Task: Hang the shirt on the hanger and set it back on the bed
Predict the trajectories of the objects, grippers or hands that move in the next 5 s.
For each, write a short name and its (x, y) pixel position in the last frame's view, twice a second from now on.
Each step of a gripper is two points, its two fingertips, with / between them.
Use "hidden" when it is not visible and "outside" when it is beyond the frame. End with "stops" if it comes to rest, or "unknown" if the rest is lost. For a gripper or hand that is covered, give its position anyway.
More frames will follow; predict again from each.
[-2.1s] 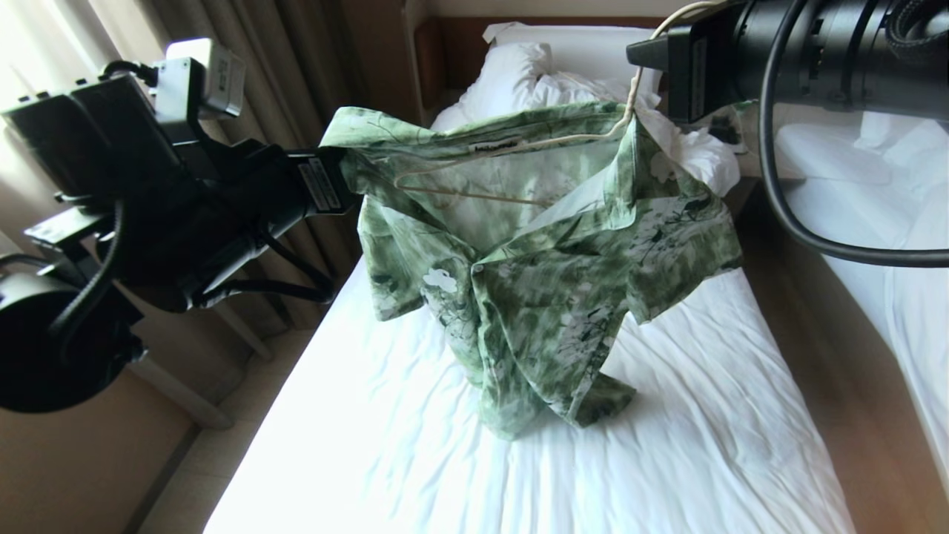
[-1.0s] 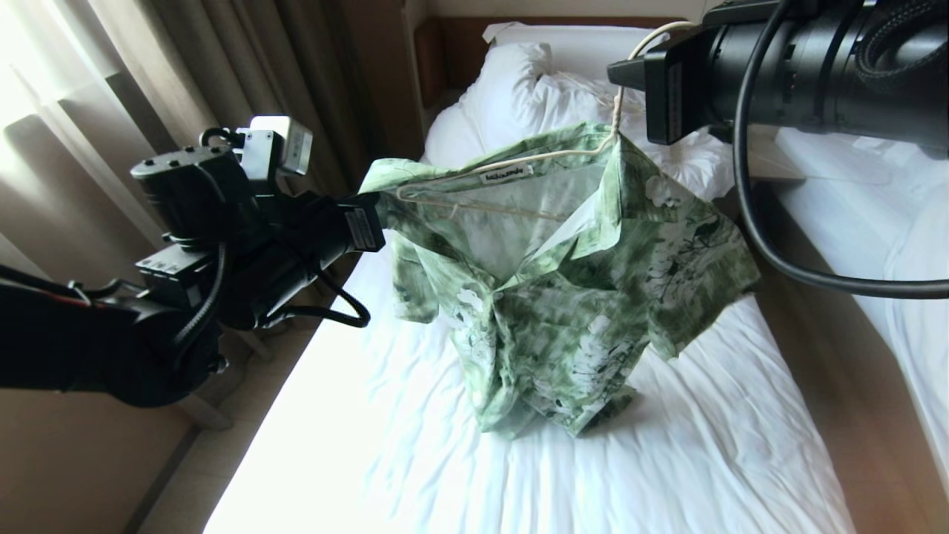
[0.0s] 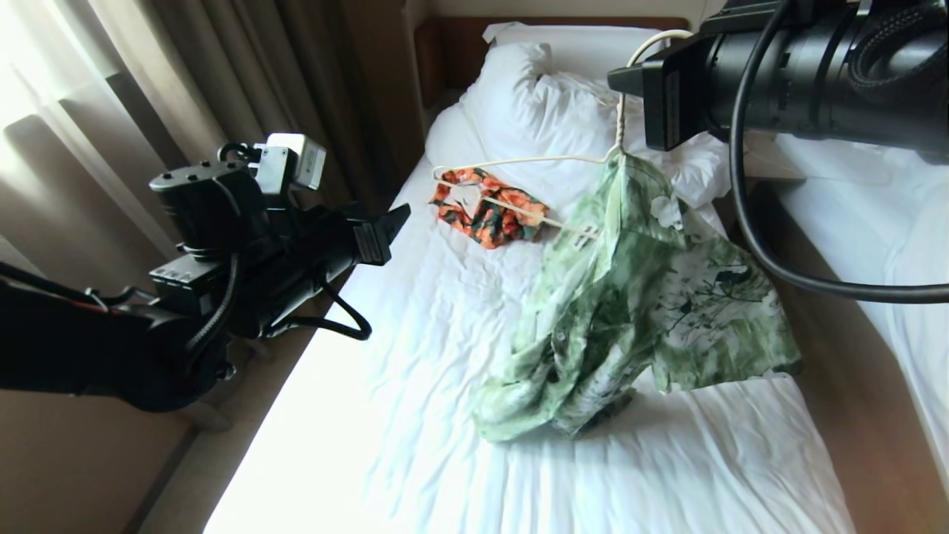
green floral shirt: (632, 309) (625, 362) (617, 416) (620, 424) stops
cream wire hanger: (592, 193) (578, 193) (575, 199) (620, 282) (633, 389) (637, 426) (635, 427) (631, 420) (627, 414) stops
robot's left gripper: (363, 206)/(408, 212) (367, 211)/(400, 215) (370, 205)/(371, 205) (365, 200)/(366, 200) (360, 195)/(361, 195) (356, 191)/(357, 192) (355, 191)/(357, 191) (356, 191)/(357, 192) (356, 191)/(357, 192) (345, 180)/(346, 180) (320, 159)/(322, 160)
robot's right gripper: (598, 72)/(600, 72) (580, 96)/(582, 96) (559, 78)/(560, 77) (572, 201)/(574, 201) (596, 323)/(597, 323) (602, 362)/(603, 362) (601, 363)/(602, 363) (604, 365)/(605, 365) (602, 365)/(618, 358) (605, 373)/(634, 359) (646, 348)/(647, 347)

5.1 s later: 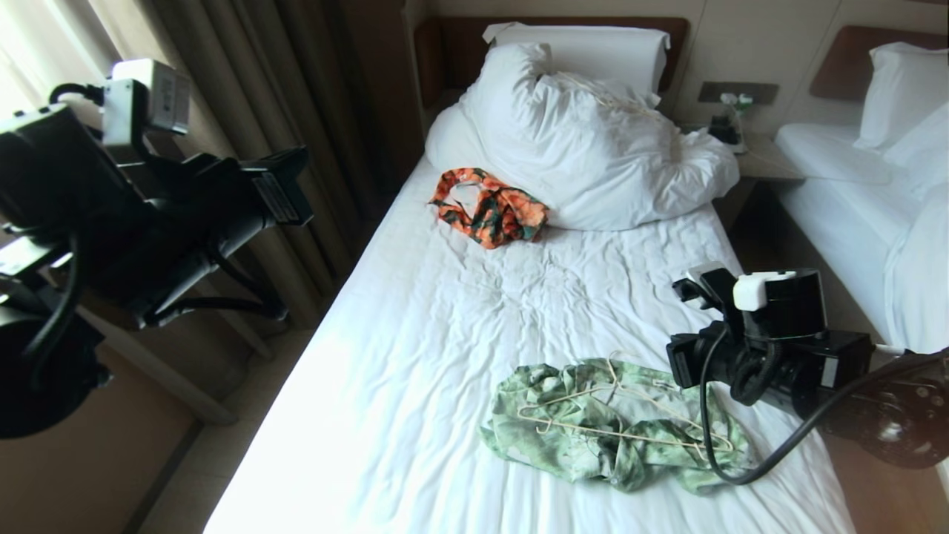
robot's left gripper: (309, 154)/(310, 155) (229, 150)/(231, 150) outside outside outside outside outside outside outside outside outside
robot's right gripper: (657, 340)/(658, 340) (734, 310)/(735, 310) (898, 272)/(900, 272) (853, 187)/(853, 187) outside outside outside outside outside outside outside

